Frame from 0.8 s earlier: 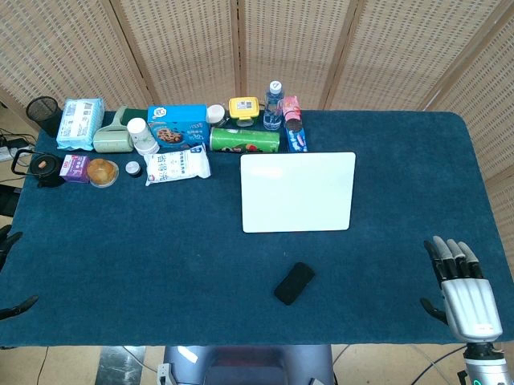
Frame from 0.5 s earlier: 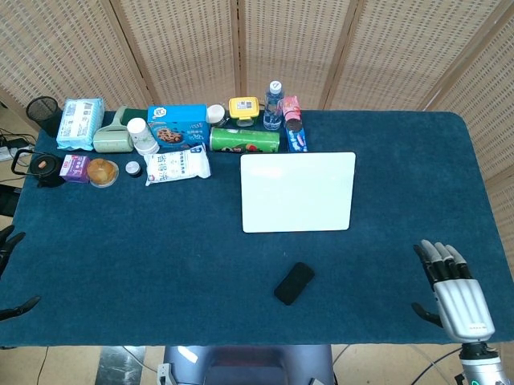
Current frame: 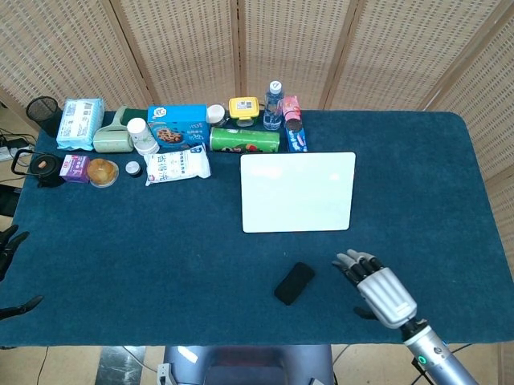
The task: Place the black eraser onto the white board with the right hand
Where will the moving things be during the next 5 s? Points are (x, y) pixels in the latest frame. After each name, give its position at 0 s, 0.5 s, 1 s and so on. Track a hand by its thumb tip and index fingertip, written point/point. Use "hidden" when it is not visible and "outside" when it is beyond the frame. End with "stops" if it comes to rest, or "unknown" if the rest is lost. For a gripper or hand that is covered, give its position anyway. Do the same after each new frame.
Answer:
black eraser: (294, 283) (294, 283) (294, 283) (295, 284) (294, 267) (311, 211) (302, 200) (295, 191) stops
right robot hand: (355, 309)/(333, 262) (317, 309)/(288, 273) (306, 303)/(280, 275) (302, 299)/(279, 275) (299, 283)/(277, 258) (310, 225)/(295, 197) (300, 214)/(287, 185) (291, 206)/(281, 175) (288, 207)/(278, 170) (298, 208)/(286, 164) (350, 231)/(341, 184)

